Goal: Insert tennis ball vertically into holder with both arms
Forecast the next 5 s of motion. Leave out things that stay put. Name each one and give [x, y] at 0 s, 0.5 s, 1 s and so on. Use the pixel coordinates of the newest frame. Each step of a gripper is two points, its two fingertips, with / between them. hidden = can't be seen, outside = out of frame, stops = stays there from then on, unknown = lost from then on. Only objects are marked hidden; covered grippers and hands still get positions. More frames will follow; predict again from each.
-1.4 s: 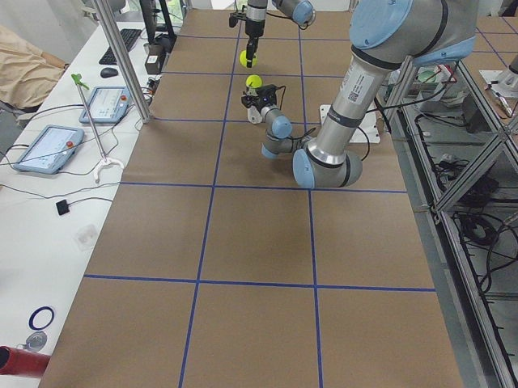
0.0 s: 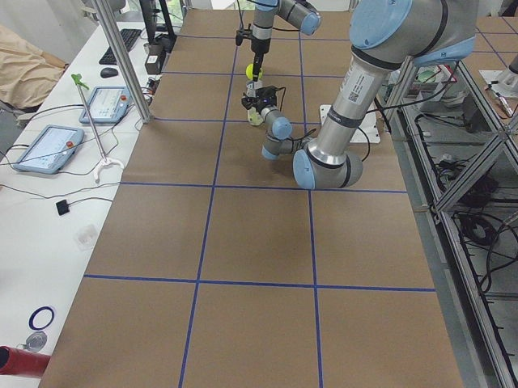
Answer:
yellow tennis ball: [254, 72] [254, 87] [255, 103] [255, 107] stops
robot's left gripper: [245, 94]/[262, 90] [245, 94]/[262, 90] [245, 94]/[262, 90] [245, 94]/[262, 90] [244, 92]/[261, 88] [245, 87]/[263, 83] [242, 82]/[261, 78] [215, 105]/[234, 100] [182, 142]/[200, 131] [150, 180]/[168, 163] [135, 198]/[152, 179]
robot's right gripper: [256, 81]/[258, 74] [255, 81]/[258, 73] [256, 81]/[259, 71] [257, 81]/[259, 71] [249, 70]/[252, 60] [236, 54]/[238, 45] [224, 38]/[224, 28] [210, 23]/[210, 14] [214, 13]/[213, 5] stops

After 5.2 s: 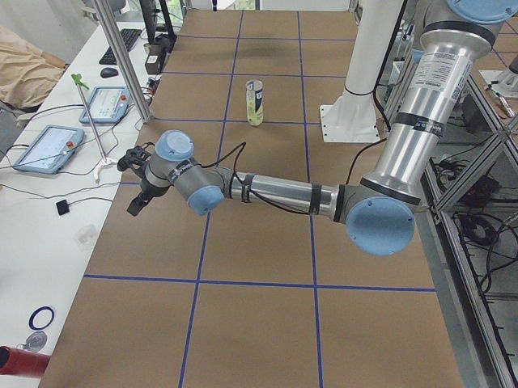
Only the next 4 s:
robot's left gripper: [135, 212]/[154, 194] [165, 253]/[179, 228] [208, 284]/[216, 255] [226, 293]/[231, 263] [232, 287]/[233, 257] [223, 282]/[226, 252] stops
robot's right gripper: [216, 11]/[215, 3] [219, 12]/[218, 4] [226, 12]/[226, 5] [237, 13]/[238, 6] [242, 12]/[242, 5] stops

